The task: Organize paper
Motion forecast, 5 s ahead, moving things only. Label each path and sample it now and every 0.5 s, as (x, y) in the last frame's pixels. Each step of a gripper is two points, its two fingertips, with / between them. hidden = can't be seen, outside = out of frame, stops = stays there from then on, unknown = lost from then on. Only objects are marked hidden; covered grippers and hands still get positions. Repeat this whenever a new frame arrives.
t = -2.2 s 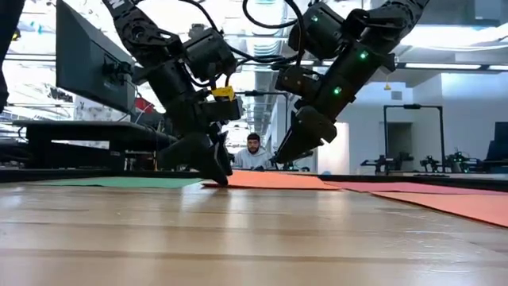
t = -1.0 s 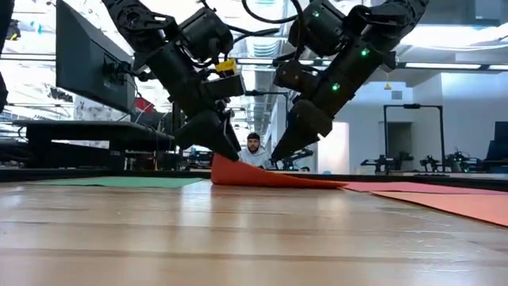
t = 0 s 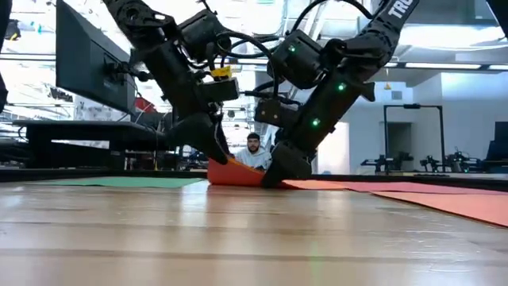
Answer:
left gripper: (224, 164)/(233, 157) (195, 89)/(201, 87) (188, 102)/(194, 99) (192, 128)/(198, 122) (199, 140)/(205, 132) (198, 155)/(203, 143) (200, 148)/(206, 137) (199, 166)/(207, 151) (200, 166)/(209, 151) (203, 164)/(210, 150) (208, 162)/(214, 152)
right gripper: (266, 188)/(261, 185) (267, 187)/(262, 184) (266, 187)/(261, 184) (265, 186)/(261, 183) (265, 181)/(260, 177) (262, 174)/(258, 170) stops

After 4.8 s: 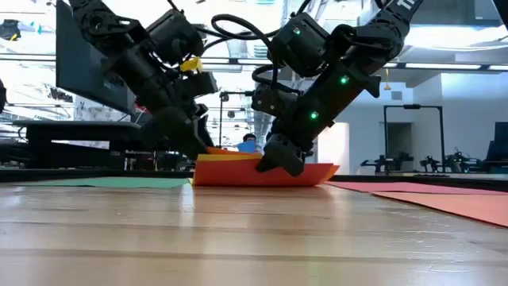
orange paper sheet: (264, 169) (263, 170) (262, 171) (262, 172) (268, 164) (250, 151) (190, 148) (135, 160) (83, 182) (50, 196) (48, 200)
yellow paper sheet: (260, 172) (262, 178) (265, 183) stops
red paper sheet: (260, 174) (262, 180) (265, 186) (265, 187) (265, 187) (265, 187) hidden hidden hidden (265, 187) (265, 187)
left gripper: (206, 160)/(214, 149) (209, 165)/(215, 157) (212, 170)/(216, 166) (212, 172)/(215, 168) (213, 161)/(216, 158) (206, 118)/(210, 114) (132, 108)/(138, 103) outside outside outside outside
right gripper: (260, 172)/(256, 168) (262, 175)/(257, 171) (264, 178)/(259, 174) (268, 139)/(264, 136) (268, 125)/(264, 122) (264, 110)/(260, 106) (261, 74)/(253, 67) (234, 70)/(224, 61) (190, 88)/(179, 77) (165, 101)/(153, 88) (165, 104)/(154, 92)

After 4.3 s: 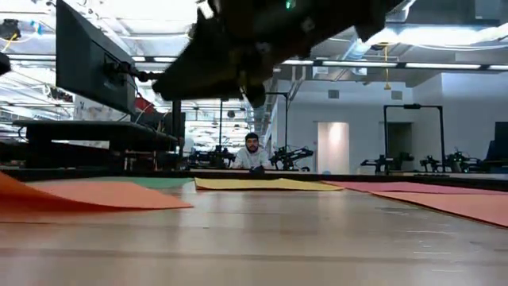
orange paper sheet: (52, 195) (49, 198) (46, 202) (44, 205) (50, 202) (55, 202) (60, 203) (32, 210) (28, 204) (17, 202) (22, 202)
left gripper: outside outside outside outside outside outside (54, 198)/(70, 199) (0, 209)/(4, 207) outside outside (16, 200)/(40, 197)
right gripper: (164, 99)/(152, 87) (165, 103)/(154, 91) (165, 106)/(155, 95) (165, 108)/(156, 97) (166, 112)/(159, 101) (167, 112)/(159, 100) (167, 110)/(159, 98) (191, 141)/(183, 133) (198, 149)/(189, 141) (196, 126)/(189, 119) (217, 140)/(213, 137)

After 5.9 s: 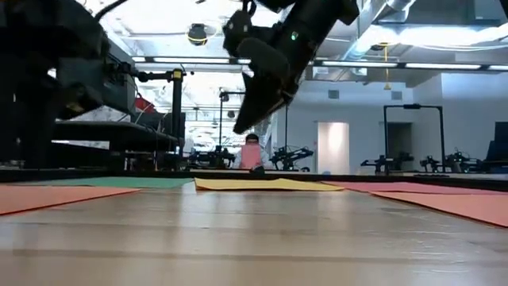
yellow paper sheet: (265, 184) (265, 184) (265, 184) (265, 184) (265, 184) (265, 184) (267, 184) (270, 184) (273, 183) (276, 183) (258, 160)
left gripper: (0, 169)/(35, 168) (152, 132)/(159, 130) (195, 147)/(202, 146) (192, 165)/(203, 159) (188, 184)/(204, 171) (192, 189)/(207, 175) (200, 187)/(215, 175) (209, 187)/(220, 178) (216, 188)/(224, 181) (224, 189)/(227, 185) (230, 129)/(234, 126)
right gripper: (238, 134)/(233, 130) (237, 67)/(231, 62) (289, 104)/(284, 99) (289, 105)/(284, 100) (289, 106)/(284, 100) (289, 105)/(284, 100) (289, 105)/(284, 100) (289, 105)/(284, 100) (289, 105)/(285, 100) (290, 106)/(285, 100) (294, 102)/(289, 98)

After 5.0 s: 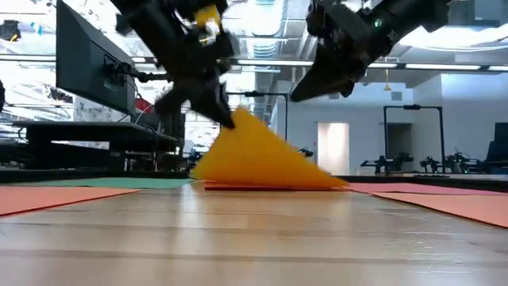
yellow paper sheet: (258, 160) (284, 194) (309, 220) (317, 216) (309, 219) (288, 225) (267, 231) (253, 234) stops
left gripper: (230, 129)/(234, 126) outside outside (133, 105)/(144, 102) (133, 176)/(145, 174) (126, 184)/(138, 182) (118, 193)/(131, 189) (128, 188)/(140, 184) (166, 162)/(174, 159) (196, 148)/(201, 146) (197, 174)/(201, 174)
right gripper: (294, 102)/(289, 98) (296, 68)/(290, 62) (296, 65)/(290, 58) (312, 148)/(306, 144) (347, 166)/(340, 164) (370, 178)/(361, 176) (393, 189)/(382, 189) (389, 187)/(378, 187) (344, 164)/(336, 163) (310, 150)/(304, 148) (315, 169)/(310, 167)

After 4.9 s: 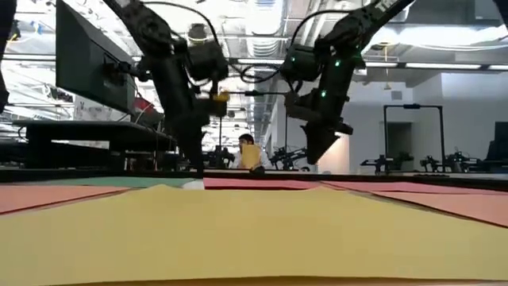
red paper sheet: (270, 184) (270, 184) (270, 184) (270, 184) (270, 184) (264, 184) (258, 184) stops
left gripper: (198, 173)/(202, 172) (192, 180)/(196, 179) (190, 177)/(194, 176) (190, 178)/(194, 177) (189, 183)/(194, 182) (189, 184)/(194, 183) (186, 182)/(190, 181) (193, 154)/(197, 153) (199, 160)/(204, 158) (198, 199)/(205, 195) (198, 194)/(206, 191)
right gripper: (313, 164)/(308, 163) (325, 185)/(320, 184) (322, 182)/(318, 181) (322, 178)/(317, 177) (330, 185)/(325, 184) (331, 187)/(325, 186) (330, 188)/(324, 187) (327, 152)/(322, 150) (346, 113)/(340, 111) (383, 116)/(377, 113) (394, 115)/(387, 111)

